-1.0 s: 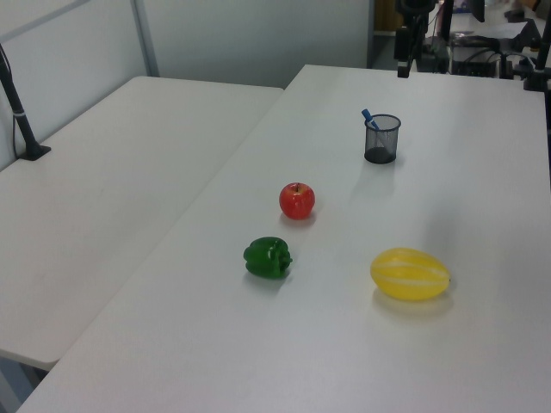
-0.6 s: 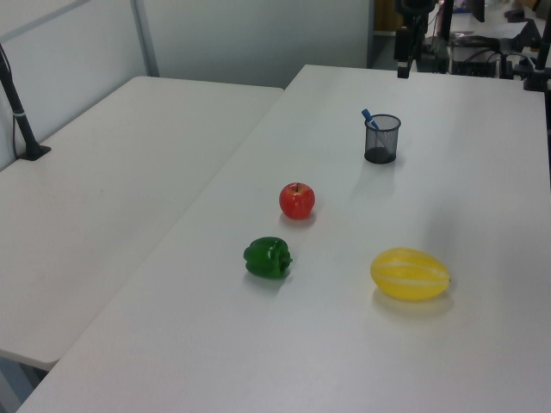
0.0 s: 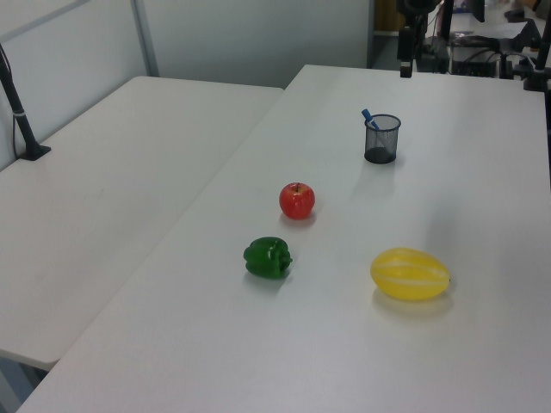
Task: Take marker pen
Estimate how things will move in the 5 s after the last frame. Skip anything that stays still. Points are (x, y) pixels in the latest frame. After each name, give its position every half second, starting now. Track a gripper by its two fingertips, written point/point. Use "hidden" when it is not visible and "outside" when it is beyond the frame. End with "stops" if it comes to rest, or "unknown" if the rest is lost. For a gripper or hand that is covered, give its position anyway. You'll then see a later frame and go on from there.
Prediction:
blue and white marker pen: (377, 132) (377, 132) (377, 132) (377, 132) (377, 132) (377, 132) (377, 132) (378, 132) (379, 131) (380, 119) (382, 87)
gripper: (415, 59)/(406, 76) (423, 51)/(415, 68) (411, 53)/(401, 68) (395, 70)/(385, 85) (382, 87)/(370, 102) (374, 102)/(363, 117) (370, 109)/(364, 117) (369, 112)/(365, 118) (368, 114)/(366, 117) (368, 105)/(366, 108) (371, 65)/(369, 68)

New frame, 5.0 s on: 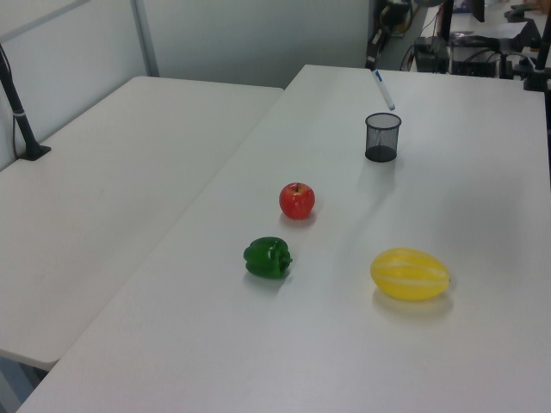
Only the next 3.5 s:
blue and white marker pen: (382, 87) (381, 82) (384, 123) (404, 150) (410, 166) (404, 195) (398, 213) (395, 219)
gripper: (371, 65)/(369, 68) (371, 55)/(368, 58) (367, 99)/(365, 103) (383, 129)/(381, 132) (387, 147)/(386, 150) (381, 178)/(380, 182) (377, 191)/(376, 196) (380, 178)/(372, 197)

